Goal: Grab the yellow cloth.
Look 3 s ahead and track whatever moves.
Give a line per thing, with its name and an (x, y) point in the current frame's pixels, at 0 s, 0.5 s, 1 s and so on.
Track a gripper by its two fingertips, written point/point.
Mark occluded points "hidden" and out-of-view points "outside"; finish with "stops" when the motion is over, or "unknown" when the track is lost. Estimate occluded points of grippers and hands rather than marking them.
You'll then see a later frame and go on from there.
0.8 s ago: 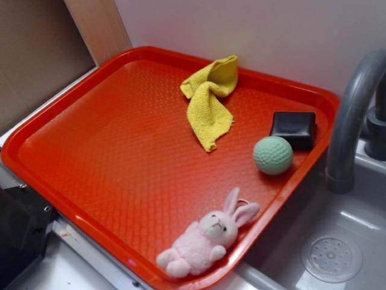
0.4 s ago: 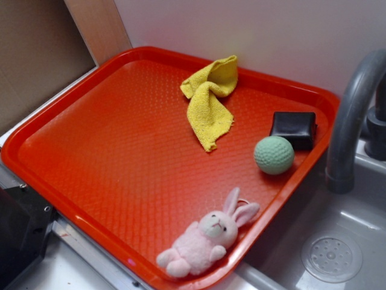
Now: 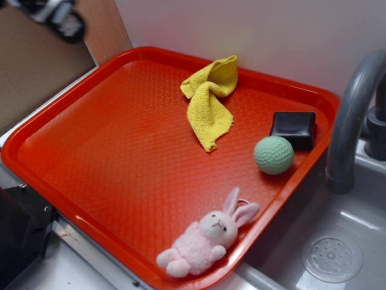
yellow cloth: (210, 101) (210, 101) (210, 101) (210, 101) (210, 101) (195, 94) (181, 87)
black robot gripper: (25, 13)/(70, 35) (53, 20)/(96, 40) (83, 23)/(124, 40) (164, 44)/(207, 62) (187, 70)/(227, 95) (181, 69)/(210, 88) (175, 68)/(194, 80)

